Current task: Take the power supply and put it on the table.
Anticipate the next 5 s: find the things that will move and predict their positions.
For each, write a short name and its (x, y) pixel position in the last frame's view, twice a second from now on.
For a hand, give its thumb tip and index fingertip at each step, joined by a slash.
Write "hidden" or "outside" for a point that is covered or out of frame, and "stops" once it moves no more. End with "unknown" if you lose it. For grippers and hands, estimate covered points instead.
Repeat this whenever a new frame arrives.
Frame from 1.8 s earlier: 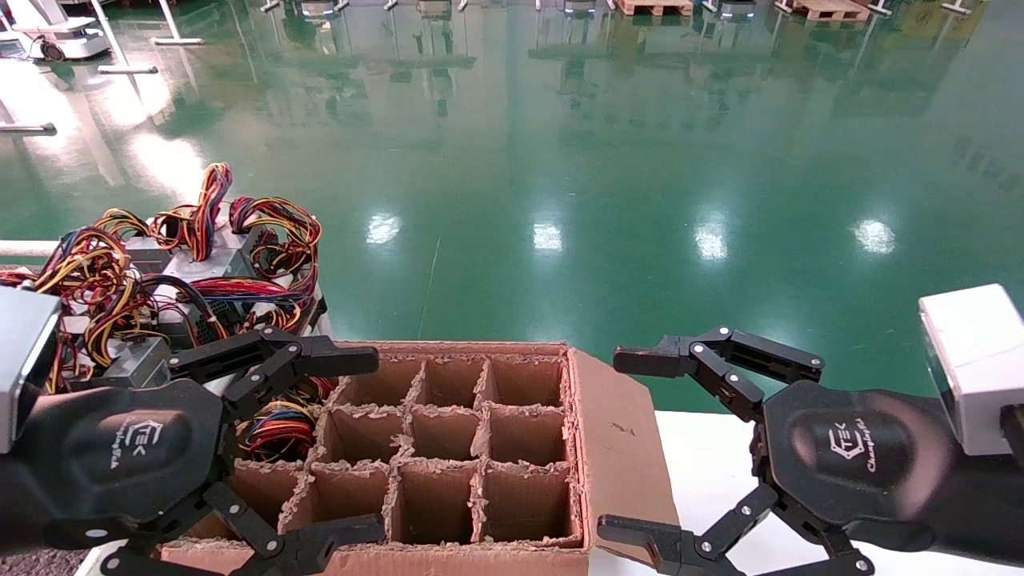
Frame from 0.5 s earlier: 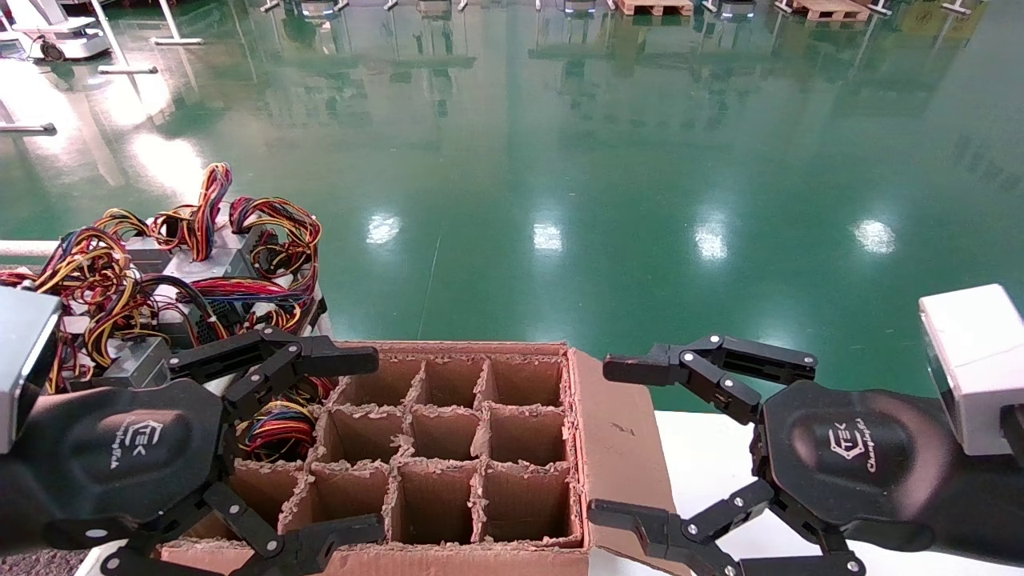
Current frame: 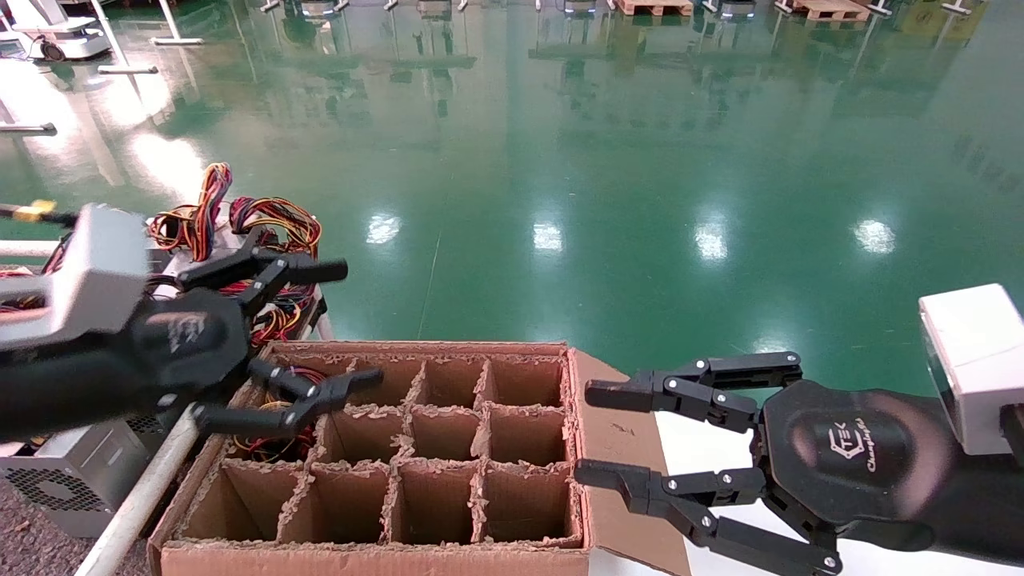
grey power supply with coloured cables: (285, 456) (285, 456) (285, 456) (285, 456) (285, 456) (285, 456) (285, 456) (277, 424) (263, 371) (234, 308) (139, 208)
robot's left gripper: (366, 310) (320, 316) (320, 367) (298, 392) (302, 398) (309, 412) (310, 417) (303, 392) (278, 291) (202, 126) outside

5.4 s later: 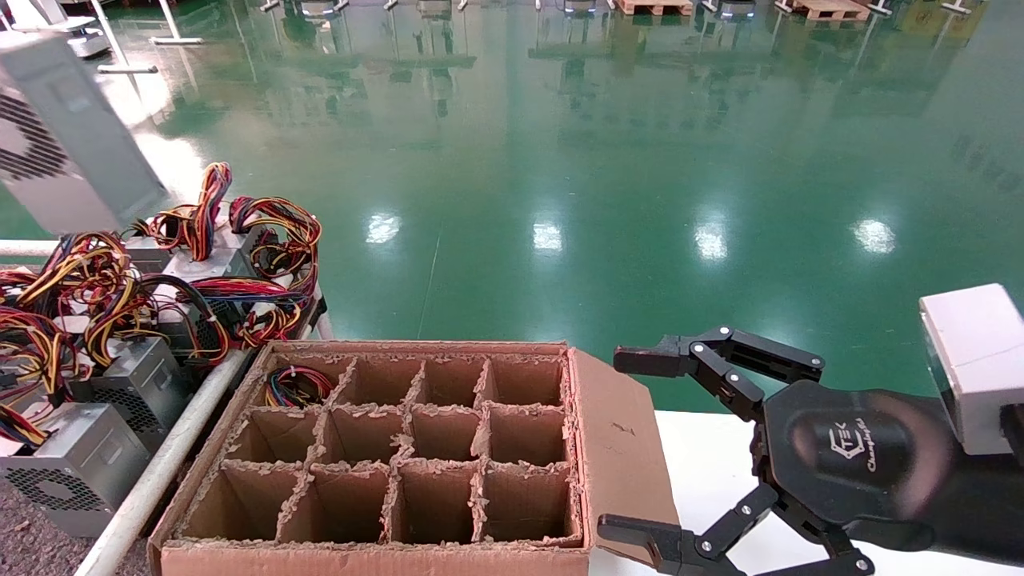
hand on the left: outside outside outside outside (1008, 86)/(1016, 98) (848, 67)/(855, 78) outside outside (310, 93)/(323, 101) outside outside
hand on the right: outside outside outside outside outside (896, 147)/(904, 158) (730, 142)/(738, 153) (480, 133)/(489, 145) (174, 92)/(181, 106) outside outside

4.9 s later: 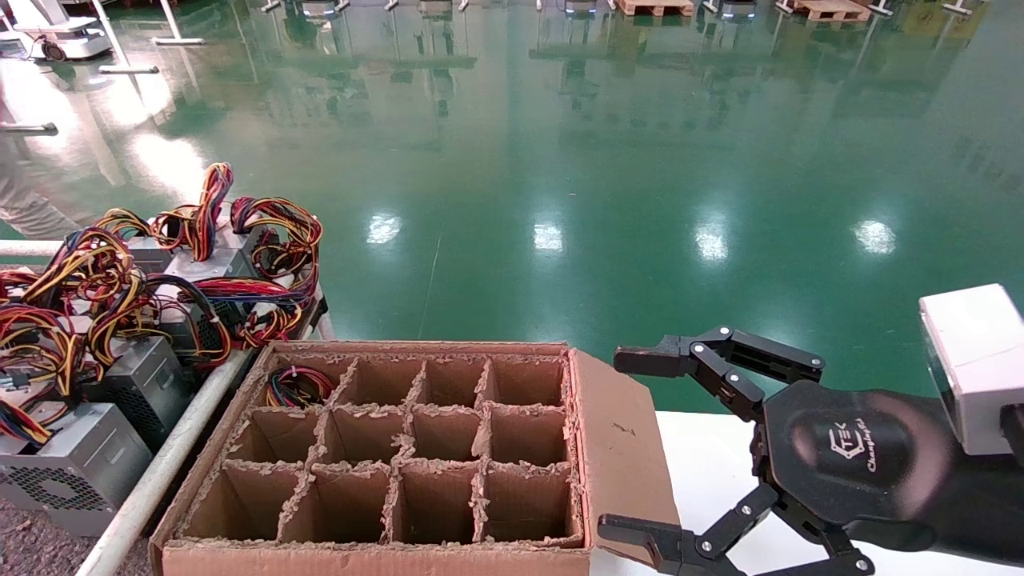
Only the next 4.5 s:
robot's left gripper: outside outside (54, 112) (202, 201) (304, 307) (368, 424) (369, 428) (366, 420) stops

